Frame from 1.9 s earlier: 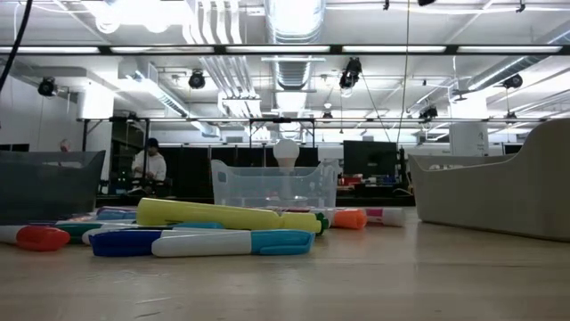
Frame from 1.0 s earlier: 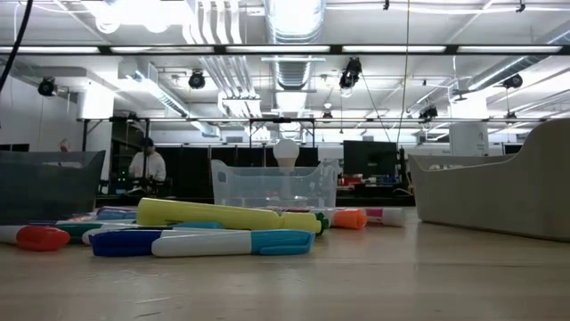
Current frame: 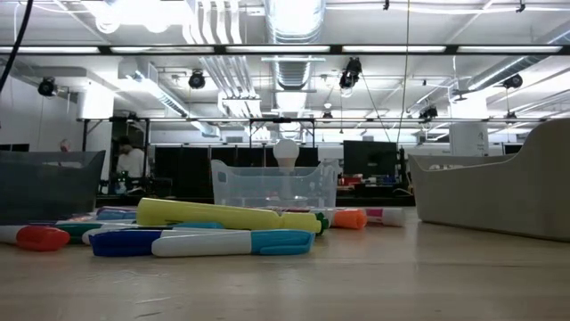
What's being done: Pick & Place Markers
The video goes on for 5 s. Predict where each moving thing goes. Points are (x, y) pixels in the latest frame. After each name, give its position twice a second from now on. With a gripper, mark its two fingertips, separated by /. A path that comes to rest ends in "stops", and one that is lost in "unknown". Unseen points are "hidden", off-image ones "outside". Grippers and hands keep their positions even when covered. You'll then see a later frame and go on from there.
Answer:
pink highlighter: hidden hidden (416, 12) (486, 67) (503, 118) (497, 164) hidden hidden hidden hidden hidden
robot's left gripper: outside outside (275, 6)/outside (259, 26)/(250, 12) (258, 26)/(250, 12) (241, 44)/(232, 32) (211, 89)/(202, 80) (175, 160)/(163, 159) (161, 178)/(146, 178) (158, 183)/(139, 182) (153, 215)/(134, 220)
robot's right gripper: outside outside outside (469, 53)/(470, 62) (504, 131)/(508, 136) (502, 164)/(507, 170) (444, 97)/(450, 114) outside outside stops

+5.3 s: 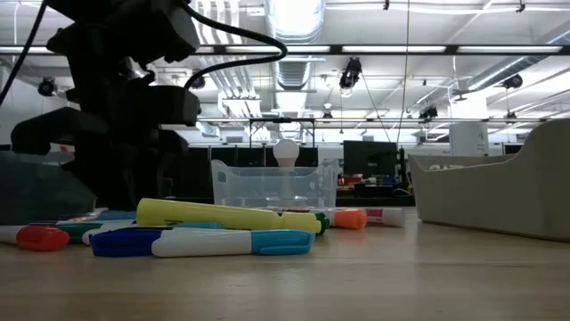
purple highlighter: (153, 213) (152, 214) (151, 214) (150, 214) (151, 214) (164, 210) (213, 165) (259, 20) hidden hidden hidden
yellow Sharpie highlighter: hidden hidden hidden hidden hidden hidden (263, 218) (278, 218) (288, 217) (278, 217) (279, 217)
thick green-capped marker: (292, 220) (298, 220) (296, 220) (290, 220) (292, 220) (300, 220) (310, 219) (323, 218) (334, 218) (327, 218) (329, 218)
orange-capped marker: (324, 217) (325, 217) (326, 217) (326, 217) (326, 217) (328, 216) (336, 216) (349, 215) stops
white marker with magenta label: (369, 216) (369, 216) (369, 216) (369, 216) (369, 216) (370, 216) (376, 215) (386, 214) stops
robot's left gripper: (155, 218)/(137, 223) (174, 204)/(172, 205) (182, 198)/(180, 198) (155, 199)/(139, 199) (152, 219)/(138, 223) (163, 217)/(159, 219) (203, 179)/(200, 179) (253, 32)/(251, 28) outside outside outside

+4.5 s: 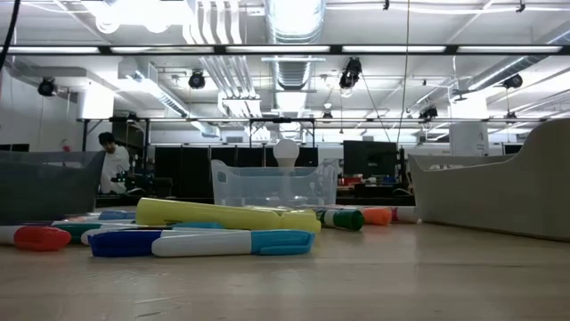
purple highlighter: hidden hidden hidden (346, 3) (454, 79) (510, 113) hidden hidden hidden hidden hidden
robot's left gripper: outside outside outside outside outside outside outside outside (215, 65)/(204, 52) (177, 138)/(163, 131) (172, 184)/(156, 182)
robot's right gripper: outside outside outside outside (432, 80)/(435, 84) (502, 128)/(505, 132) (513, 154)/(516, 158) (478, 124)/(483, 135) (381, 11)/(389, 29) outside outside

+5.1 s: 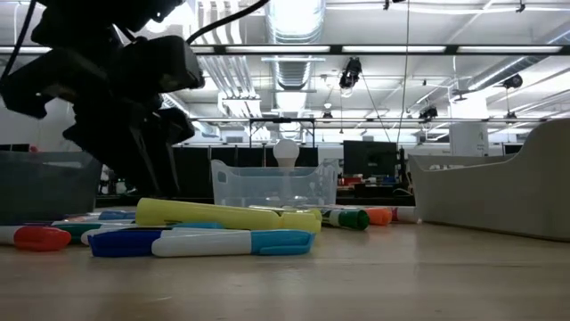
blue highlighter: (157, 218) (169, 218) (176, 216) (213, 192) (260, 58) (244, 2) hidden hidden hidden (267, 2) (323, 34)
robot's left gripper: (172, 191)/(155, 189) (172, 223)/(155, 228) (181, 224)/(177, 226) (207, 195)/(204, 197) (254, 67)/(253, 63) outside outside outside outside outside outside

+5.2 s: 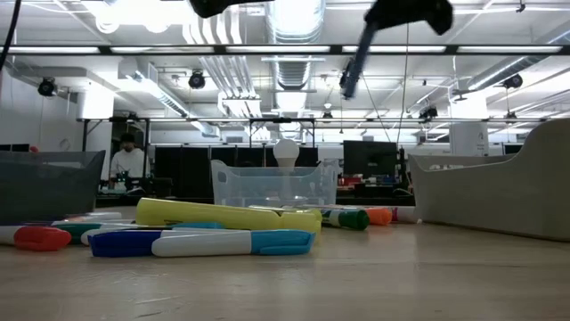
blue highlighter: (361, 55) (478, 85) (518, 122) (518, 142) hidden hidden hidden hidden hidden hidden hidden
yellow highlighter: (229, 218) (229, 218) (229, 218) (229, 218) (229, 218) (229, 218) (229, 218) (229, 218) (229, 218) (241, 177) (253, 137)
robot's left gripper: outside outside (271, 1)/outside (267, 10)/outside (253, 25)/(246, 1) (221, 74)/(205, 48) (195, 145)/(171, 128) (194, 197)/(172, 191) (192, 217)/(171, 215) (199, 221)/(187, 223) (205, 198)/(198, 199)
robot's right gripper: (366, 22)/(368, 28) (453, 55)/(456, 60) (495, 113)/(498, 114) (487, 131)/(489, 132) (455, 95)/(460, 101) (390, 49)/(396, 57) outside (335, 2)/(346, 7) stops

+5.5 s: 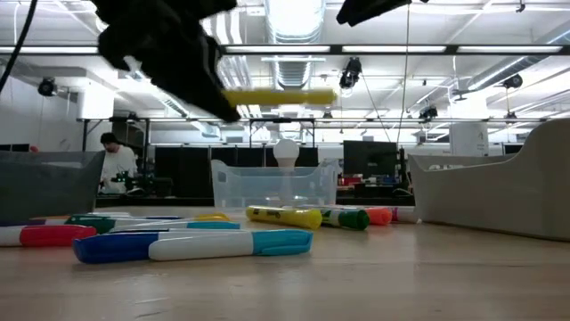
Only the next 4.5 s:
yellow highlighter: (265, 97) (250, 37) hidden hidden hidden hidden hidden hidden hidden (419, 87)
robot's left gripper: (235, 116)/(233, 117) (230, 52)/(229, 52) (230, 14)/(230, 12) outside outside outside outside outside outside outside
robot's right gripper: (339, 23)/(348, 24) (316, 16)/(320, 18) (295, 8)/(298, 17) outside outside outside outside outside (330, 52)/(332, 55) (436, 85)/(438, 87)

